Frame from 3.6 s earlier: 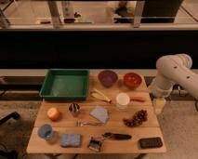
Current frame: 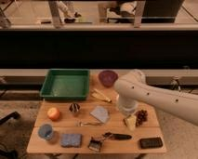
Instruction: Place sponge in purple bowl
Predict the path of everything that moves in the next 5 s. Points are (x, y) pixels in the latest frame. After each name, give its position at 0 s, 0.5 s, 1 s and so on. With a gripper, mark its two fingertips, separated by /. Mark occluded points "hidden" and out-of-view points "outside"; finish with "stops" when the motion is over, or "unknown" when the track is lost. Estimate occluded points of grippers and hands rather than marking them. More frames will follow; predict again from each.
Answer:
robot's right gripper: (130, 129)/(117, 110) (119, 133)/(106, 113) (117, 135)/(103, 116) (112, 141)/(97, 122) (99, 147)/(83, 127) (88, 151)/(76, 129) (78, 154)/(70, 131) (73, 152)/(67, 130) (73, 153)/(68, 131) (73, 154)/(67, 132) (72, 150)/(67, 133)

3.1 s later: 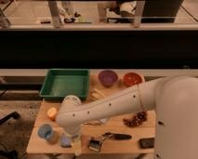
robot's right gripper: (76, 154)/(69, 131) (73, 152)/(67, 130) (74, 153)/(68, 131) (72, 153)/(66, 132) (71, 148)/(67, 134) (71, 147)/(68, 134) (71, 146)/(68, 135) stops

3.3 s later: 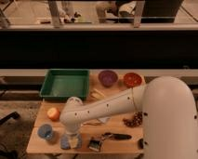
blue sponge: (71, 141) (71, 141) (71, 140) (71, 139) (71, 139) (71, 138) (70, 137) (70, 136) (70, 136) stops
robot's right gripper: (71, 145)/(68, 136) (71, 146)/(68, 135) (71, 146)/(68, 136) (71, 147)/(68, 135) (71, 145)/(69, 137) (71, 144)/(69, 138) (72, 149)/(68, 133) (72, 146)/(69, 135) (74, 146)/(71, 134) (72, 141)/(71, 138) (69, 133)/(68, 131)

